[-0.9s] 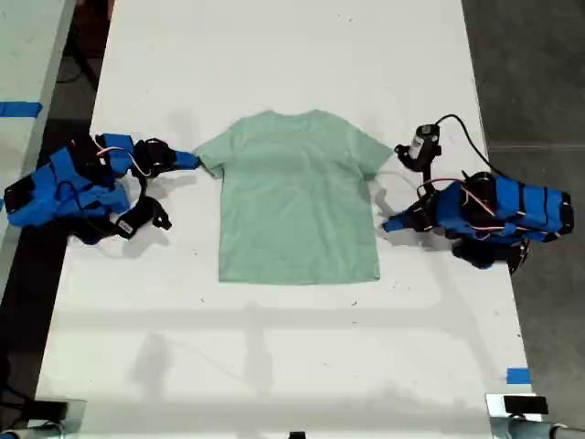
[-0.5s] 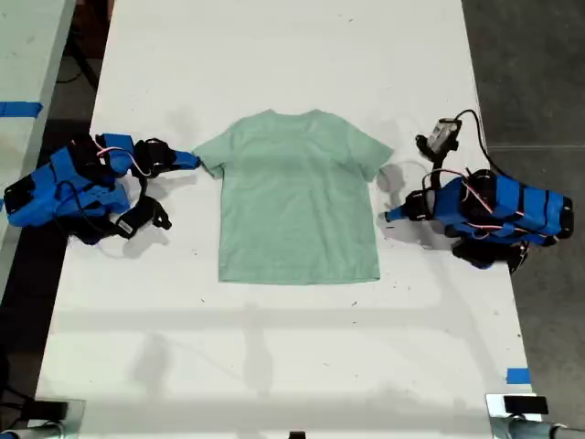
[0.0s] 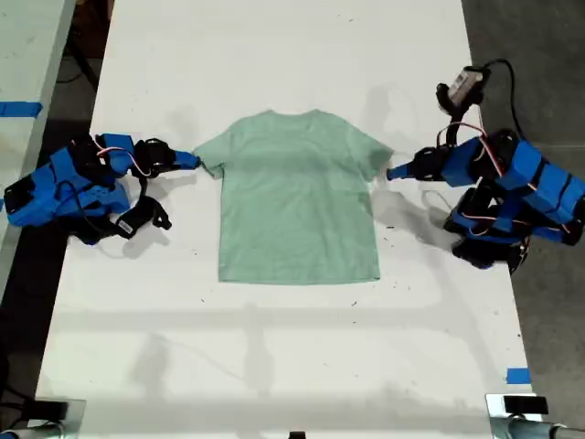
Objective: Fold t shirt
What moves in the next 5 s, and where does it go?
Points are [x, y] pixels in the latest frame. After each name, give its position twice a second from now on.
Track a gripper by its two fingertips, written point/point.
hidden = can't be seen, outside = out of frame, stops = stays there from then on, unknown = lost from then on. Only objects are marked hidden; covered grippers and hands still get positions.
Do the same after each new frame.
robot's right gripper: [401, 172]/[393, 171] [400, 146]/[385, 144] [387, 162]/[370, 161] [397, 139]/[380, 136] [387, 144]/[385, 143] [331, 146]/[330, 147] [326, 139]/[311, 142] [388, 153]/[388, 153] [390, 210]/[386, 211] stops

